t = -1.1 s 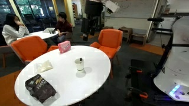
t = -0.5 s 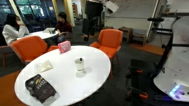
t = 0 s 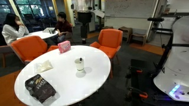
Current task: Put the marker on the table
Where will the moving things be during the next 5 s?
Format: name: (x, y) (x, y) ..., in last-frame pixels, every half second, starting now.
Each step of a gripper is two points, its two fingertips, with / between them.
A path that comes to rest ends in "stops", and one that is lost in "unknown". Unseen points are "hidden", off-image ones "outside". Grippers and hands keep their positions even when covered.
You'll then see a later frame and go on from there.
gripper: (85, 38)/(84, 43) (78, 47)/(80, 53) (78, 49)/(84, 53) (77, 49)/(84, 53) (79, 53)/(85, 56) (78, 57)/(83, 59) (77, 59)/(80, 61) (76, 60)/(79, 62) (78, 61)/(80, 62) (79, 62)/(82, 63) (79, 62)/(80, 63)

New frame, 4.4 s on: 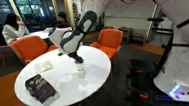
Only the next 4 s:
marker with black cap: (80, 63) (79, 64) (79, 64) (77, 56) (79, 51) (79, 53) (82, 56) (86, 58) (88, 60)
gripper: (79, 62)/(82, 63) (79, 62)/(81, 63) (78, 61)/(79, 62) (77, 53)/(78, 54) (81, 46)/(82, 47) (80, 52)/(80, 53) (82, 56)/(83, 57) (86, 55)/(87, 56) (86, 56)/(88, 59)

